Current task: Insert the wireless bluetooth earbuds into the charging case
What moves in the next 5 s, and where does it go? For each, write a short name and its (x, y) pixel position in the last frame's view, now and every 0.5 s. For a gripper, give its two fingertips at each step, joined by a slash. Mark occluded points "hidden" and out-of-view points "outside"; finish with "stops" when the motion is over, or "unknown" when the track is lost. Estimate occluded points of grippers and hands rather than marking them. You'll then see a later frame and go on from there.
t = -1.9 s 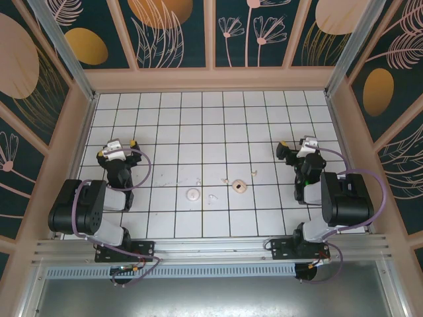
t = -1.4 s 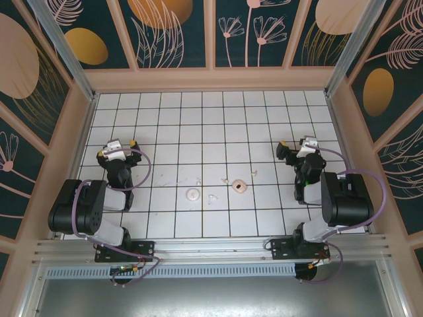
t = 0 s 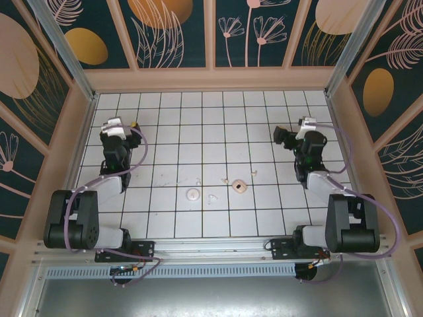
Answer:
pink charging case: (239, 186) (239, 186) (239, 186) (239, 186) (239, 186) (239, 186) (239, 186) (239, 184) (239, 181) hidden (219, 133)
robot's left gripper: (112, 128)/(132, 124) (155, 125)/(168, 125) (159, 141)/(172, 139) (161, 142)/(173, 140) (161, 142)/(174, 141) (161, 143)/(174, 141) (161, 144)/(174, 143) (161, 145)/(174, 143) (179, 141)/(187, 143) (205, 139)/(211, 145) (211, 136)/(217, 144)
robot's right gripper: (280, 127)/(302, 130) (258, 137)/(279, 143) (238, 176)/(255, 183) (232, 179)/(247, 187) (232, 181)/(247, 189) (231, 176)/(246, 183) (232, 184)/(247, 190) (233, 186)/(245, 190) (231, 166)/(242, 171) (225, 132)/(232, 136) (216, 133)/(221, 137)

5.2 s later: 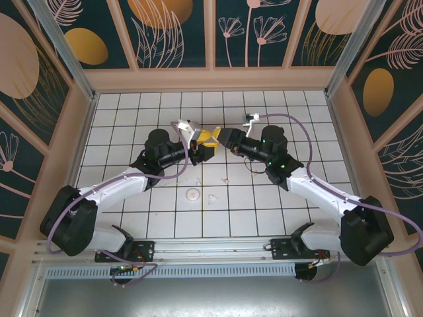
pink charging case: (219, 133) (218, 133) (222, 134) (227, 136) (230, 137) (230, 137) (230, 137) (228, 141) (219, 151) stops
robot's left gripper: (212, 135)/(218, 144) (215, 134)/(219, 139) (220, 137)/(222, 139) (226, 140)/(227, 142) (229, 140)/(229, 142) (229, 140)/(229, 143) (228, 130)/(230, 142) (214, 135)/(218, 149) (214, 145)/(216, 159) (215, 148)/(217, 161) (216, 149)/(217, 160)
robot's right gripper: (215, 133)/(219, 137) (213, 134)/(218, 137) (218, 135)/(226, 139) (241, 135)/(247, 126) (237, 142)/(238, 130) (235, 140)/(235, 135) (235, 139)/(236, 135) (234, 142)/(235, 138) (225, 153)/(225, 149) stops

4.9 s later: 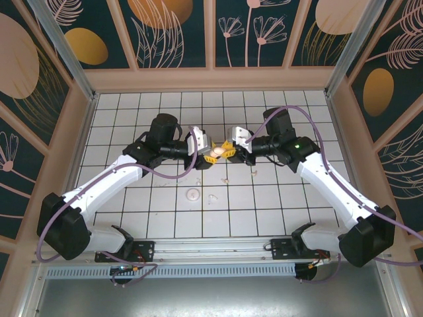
robot's left gripper: (216, 148)/(217, 160) (217, 152)/(217, 157) (217, 151)/(217, 156) (218, 155)/(218, 160) (220, 154)/(221, 159) (221, 154)/(221, 159) (220, 152)/(220, 157) (220, 156)/(220, 160) stops
robot's right gripper: (222, 154)/(223, 150) (221, 157)/(222, 147) (224, 151)/(227, 139) (229, 144)/(233, 131) (226, 156)/(228, 140) (224, 155)/(226, 139) (223, 151)/(226, 136) (225, 145)/(229, 131) (234, 139)/(241, 129) (244, 150)/(255, 149) (245, 162)/(256, 161)

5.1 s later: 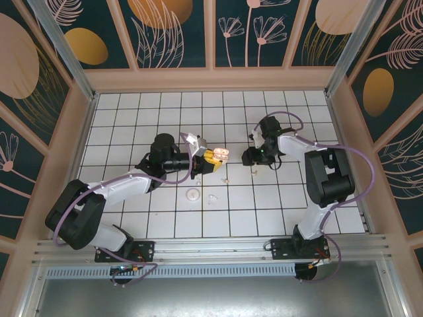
pink charging case: (221, 155) (221, 156) (221, 156) (220, 157) (220, 157) (220, 157) (220, 156) (220, 156) (220, 154) (220, 149) (221, 143)
robot's left gripper: (220, 159)/(220, 162) (219, 160)/(220, 163) (219, 160)/(220, 163) (219, 160)/(220, 164) (219, 160)/(220, 164) (219, 161)/(219, 164) (218, 160)/(219, 164) (218, 160)/(219, 163) (218, 159)/(219, 163) (218, 154)/(219, 157) (220, 147)/(221, 150)
robot's right gripper: (245, 163)/(255, 163) (246, 167)/(256, 167) (247, 172)/(256, 172) (247, 178)/(257, 178) (248, 170)/(258, 170) (247, 173)/(255, 173) (248, 176)/(255, 176) (250, 177)/(255, 177) (248, 174)/(253, 175) (245, 155)/(250, 155) (238, 134)/(242, 134)

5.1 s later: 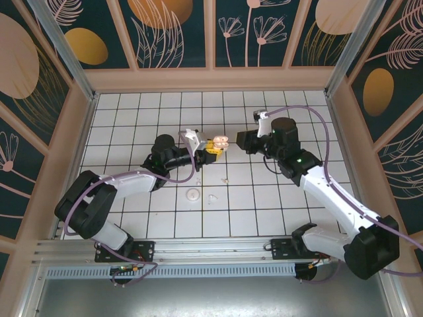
robot's right gripper: (237, 134)/(241, 134) (228, 138)/(232, 137) (226, 137)/(230, 136) (227, 138)/(230, 137) (226, 138)/(230, 136) (225, 140)/(228, 138) (223, 142)/(226, 140) (223, 144)/(226, 142) (227, 144)/(230, 142) (244, 156)/(248, 156) (256, 182)/(261, 184)

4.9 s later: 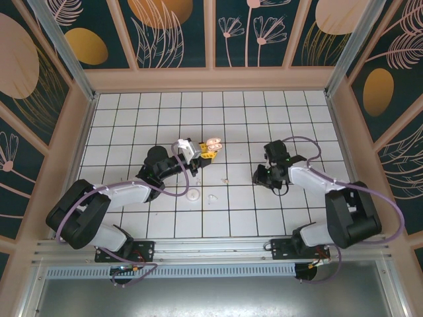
pink charging case: (214, 144) (216, 141) (215, 134) (213, 134) (213, 134) (214, 135) (214, 136) (215, 136) (215, 136) (219, 138) (221, 139)
robot's left gripper: (214, 148)/(215, 152) (216, 146)/(218, 149) (215, 138)/(217, 141) (214, 138)/(216, 141) (214, 138)/(216, 141) (213, 140)/(216, 143) (214, 140)/(216, 143) (215, 141)/(217, 144) (215, 140)/(217, 143) (219, 141)/(221, 145) (221, 142)/(222, 145)
robot's right gripper: (256, 181)/(260, 183) (258, 182)/(263, 184) (260, 175)/(268, 178) (258, 178)/(266, 180) (255, 182)/(262, 183) (255, 184)/(263, 185) (257, 184)/(263, 185) (259, 181)/(263, 182) (255, 145)/(259, 145) (240, 131)/(243, 131) (231, 134)/(234, 133)

